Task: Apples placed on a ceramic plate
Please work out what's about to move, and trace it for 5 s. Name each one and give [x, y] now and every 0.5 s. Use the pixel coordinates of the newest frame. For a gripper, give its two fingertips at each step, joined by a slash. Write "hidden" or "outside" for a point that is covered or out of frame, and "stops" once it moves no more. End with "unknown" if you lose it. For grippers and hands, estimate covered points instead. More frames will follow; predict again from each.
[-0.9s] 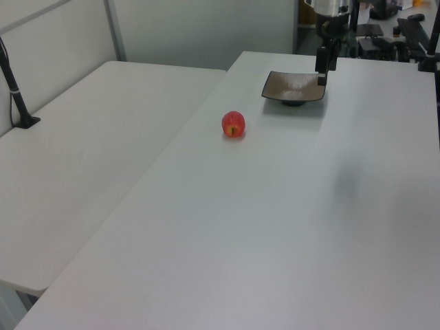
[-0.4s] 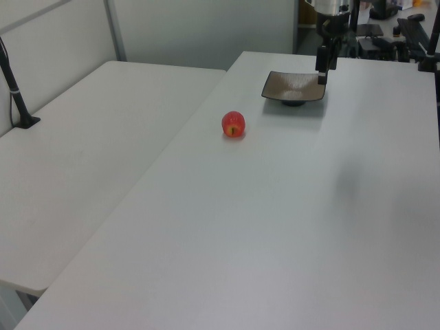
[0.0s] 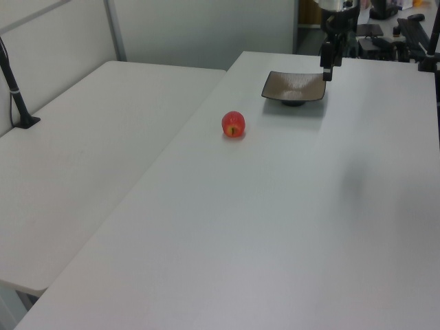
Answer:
red apple: [233, 124] [233, 124] [233, 124] [233, 124] [233, 124] [233, 124] [233, 124] [233, 120] [243, 90] [268, 69] [286, 86]
gripper: [336, 67]/[327, 80] [324, 62]/[314, 75] [286, 72]/[275, 86] [259, 88]/[251, 105] [248, 96]/[240, 114] [243, 103]/[236, 122] [237, 110]/[231, 129] [236, 113]/[231, 127] [242, 79]/[236, 92] [272, 60]/[264, 72] [291, 71]/[284, 85]

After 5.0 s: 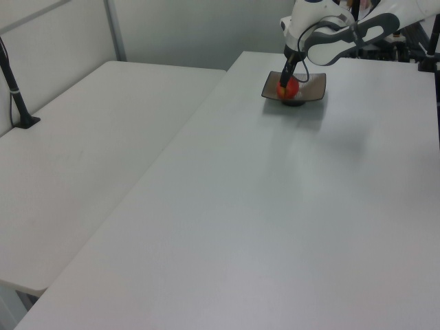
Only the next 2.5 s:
red apple: [287, 87] [294, 88] [302, 86] [293, 88] stops
gripper: [291, 70]/[284, 86] [295, 65]/[286, 82] [312, 51]/[300, 63] [326, 46]/[312, 53] [327, 66]/[315, 77] [328, 68]/[319, 81]

